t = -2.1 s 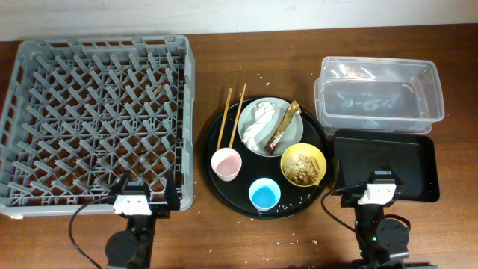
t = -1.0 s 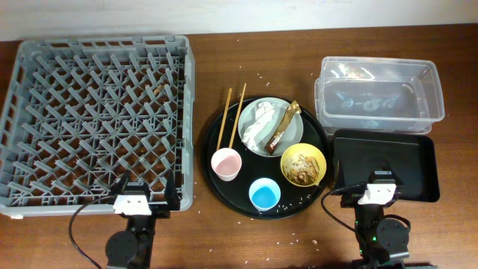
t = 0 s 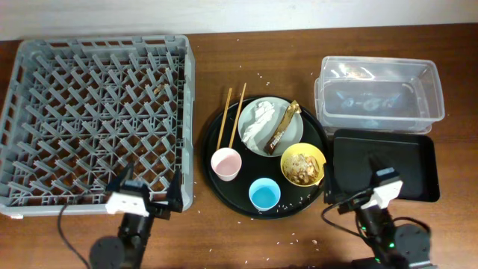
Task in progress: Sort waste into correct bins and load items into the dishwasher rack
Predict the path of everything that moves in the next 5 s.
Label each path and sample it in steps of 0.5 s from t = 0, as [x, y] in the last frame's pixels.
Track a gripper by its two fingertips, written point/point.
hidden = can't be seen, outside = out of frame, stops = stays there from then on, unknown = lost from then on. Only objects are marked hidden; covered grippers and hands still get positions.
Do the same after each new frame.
gold snack wrapper: [283, 128] [283, 128] [315, 116] [363, 98] [362, 99] hidden [362, 99] hidden hidden hidden hidden
crumpled white napkin: [258, 123] [258, 123] [258, 123] [258, 124] [288, 124] [361, 120] [376, 120] hidden hidden hidden hidden
blue cup: [264, 194] [264, 194] [264, 194] [264, 194] [264, 194] [264, 194] [269, 200] [243, 147] [235, 132] [187, 135] [114, 147]
robot's left gripper: [135, 160]/[177, 167] [157, 130]/[196, 135] [161, 139]/[199, 143] [161, 143]/[198, 146] [161, 145]/[198, 148] [162, 144]/[199, 148] [164, 137]/[201, 142] [208, 117]/[217, 124] [233, 133]/[230, 144] [229, 121]/[233, 126] [76, 167]/[91, 150]
robot's right gripper: [325, 163]/[365, 152] [286, 125]/[312, 122] [294, 116]/[294, 116] [313, 85]/[334, 93] [272, 131]/[272, 132] [344, 85]/[366, 99] [273, 197]/[278, 195] [246, 129]/[246, 129] [236, 121]/[236, 121] [247, 113]/[258, 98] [260, 151]/[285, 140]

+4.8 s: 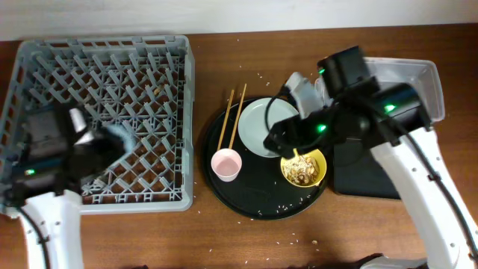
blue cup: [117, 142] [108, 156] [103, 164] [103, 164] hidden hidden hidden [103, 164] stops
pink cup: [226, 164] [226, 164] [230, 166] [235, 163] [235, 150] [236, 136] [139, 149] [57, 161] [62, 164] stops
robot's left gripper: [111, 154]/[129, 140] [85, 170]/[108, 142] [114, 140]/[152, 127] [149, 124]/[182, 117] [231, 133]/[227, 143] [233, 137]/[230, 143] [176, 129]/[194, 124] [48, 175]/[64, 153] [55, 180]/[73, 145] [191, 119]/[219, 123] [221, 132]/[232, 136]
robot's right gripper: [266, 144]/[290, 134] [259, 150]/[284, 138] [223, 134]/[245, 127] [243, 161]/[244, 161] [239, 132]/[239, 131] [238, 124]/[238, 124] [269, 119]/[289, 105] [268, 136]/[294, 123] [270, 139]/[296, 126] [275, 136]/[305, 125] [276, 138]/[306, 128]

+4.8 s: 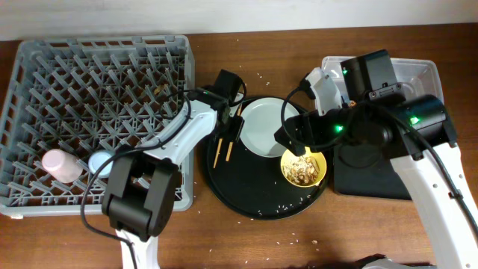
wooden chopstick: [223, 129] [226, 127] [223, 124] [196, 119] [176, 121] [180, 126] stops
wooden chopstick: [236, 123] [228, 132] [225, 134] [226, 132] [226, 132] [226, 132] [216, 133] [203, 134] [189, 134] [184, 134] [184, 134]
robot's left gripper: [217, 127]/[237, 134] [214, 138]/[234, 144] [218, 142]/[222, 143] [178, 103]/[178, 103] [169, 124]/[186, 123] [216, 145]/[232, 149] [217, 144]/[217, 144] [168, 137]/[168, 137] [161, 142]/[185, 140] [117, 129]/[166, 126] [117, 130]/[166, 127]
robot's right gripper: [276, 137]/[305, 127] [276, 140]/[307, 129] [276, 140]/[307, 130] [276, 140]/[307, 130] [277, 140]/[308, 129] [277, 140]/[309, 129] [276, 140]/[310, 129] [276, 140]/[310, 129] [276, 140]/[310, 129] [276, 140]/[310, 129] [278, 126]/[312, 111]

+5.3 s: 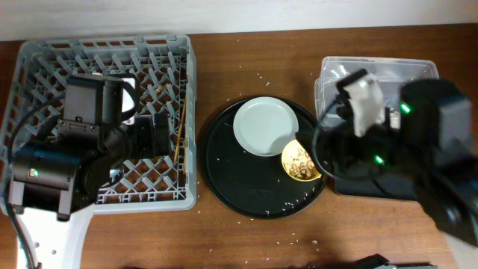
yellow bowl: [304, 160] [304, 160] [304, 160] [304, 160] [304, 160] [304, 160] [305, 160] [313, 160] [366, 152] [353, 151] [356, 146]
food scraps: [303, 164] [303, 164] [303, 164] [303, 164] [303, 164] [304, 165] [304, 165] [312, 165] [367, 160] [365, 175] [367, 178]
robot's right gripper: [297, 136]/[335, 112] [322, 154]/[364, 135] [312, 180]/[350, 163] [304, 144]/[342, 124] [283, 162]/[310, 137] [267, 181]/[287, 173] [276, 168]/[293, 162] [285, 170]/[286, 170] [347, 146]/[347, 146] [352, 146]/[352, 146] [360, 140]/[360, 140]

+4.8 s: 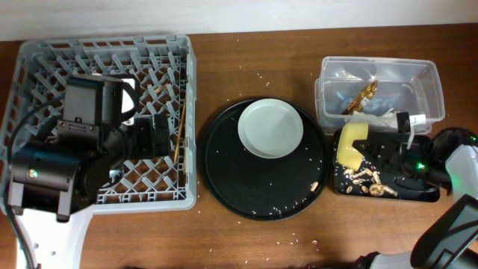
yellow bowl: [353, 146] [361, 146] [357, 149] [319, 175] [278, 193] [279, 188] stops
food scraps: [369, 182] [364, 172] [364, 169] stops
robot's left gripper: [116, 131]/[166, 128] [116, 131]/[166, 128] [116, 131]/[166, 128] [116, 131]/[166, 128] [116, 131]/[166, 128] [116, 131]/[166, 128] [116, 131]/[166, 128] [116, 131]/[166, 128] [116, 131]/[166, 128] [195, 102]/[228, 106] [239, 138]/[253, 139]
robot's right gripper: [353, 142]/[353, 142] [363, 141]/[363, 141] [359, 144]/[359, 144] [311, 175]/[311, 175] [261, 191]/[283, 185] [274, 163]/[310, 137] [346, 155]/[394, 146] [331, 165]/[371, 160] stops

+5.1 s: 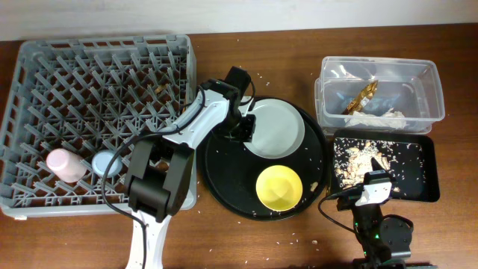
yellow bowl: [279, 188] [258, 191] [249, 192] [249, 192] [249, 192] [249, 192] [242, 174] hidden [58, 102] hidden hidden
pale gray plate: [273, 129] [238, 111] [191, 97] [166, 100] [151, 101] stops
robot's left gripper: [242, 139]/[252, 140] [230, 111]/[230, 111] [132, 101]/[132, 101] [109, 106]/[109, 106] [136, 116]/[154, 113] [207, 161]/[229, 164] [225, 183]/[225, 183] [76, 113]/[76, 113] [51, 110]/[51, 110] [49, 114]/[49, 114] [63, 125]/[63, 125]

